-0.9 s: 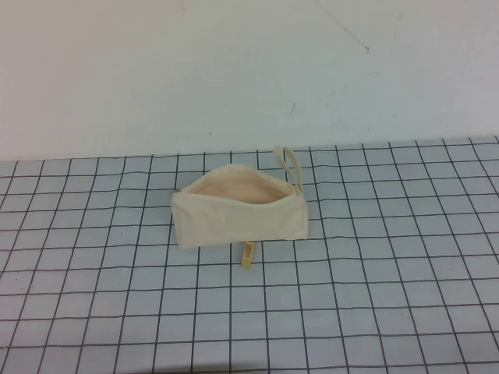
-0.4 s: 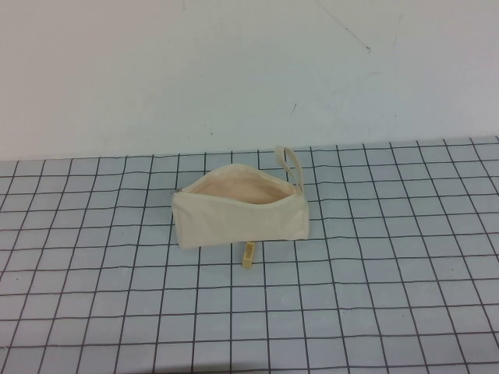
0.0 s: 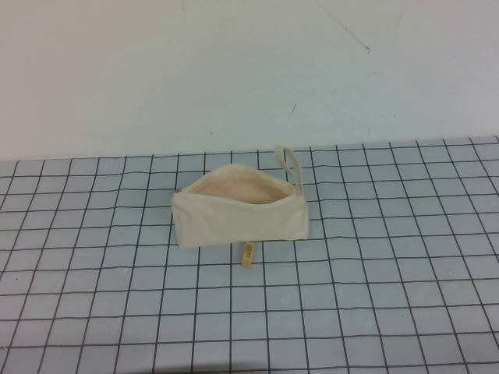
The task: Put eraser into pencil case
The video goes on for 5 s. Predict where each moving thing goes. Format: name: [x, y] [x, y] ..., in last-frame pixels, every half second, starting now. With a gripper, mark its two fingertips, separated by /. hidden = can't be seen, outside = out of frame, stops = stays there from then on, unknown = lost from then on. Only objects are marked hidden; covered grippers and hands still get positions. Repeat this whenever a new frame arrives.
robot's left gripper: outside outside outside outside outside outside [53, 184]/[53, 184] [193, 224]/[193, 224] [220, 232]/[249, 237] [230, 245]/[252, 250] [239, 242]/[246, 243]

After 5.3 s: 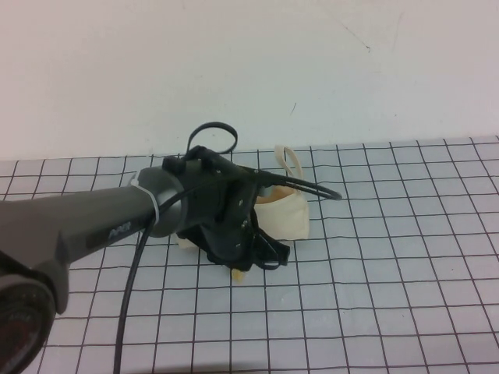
robot's left gripper: [235, 253]/[240, 254] [257, 163]/[262, 164] [231, 169]/[245, 172] [183, 64]/[184, 64] outside outside outside outside outside outside outside

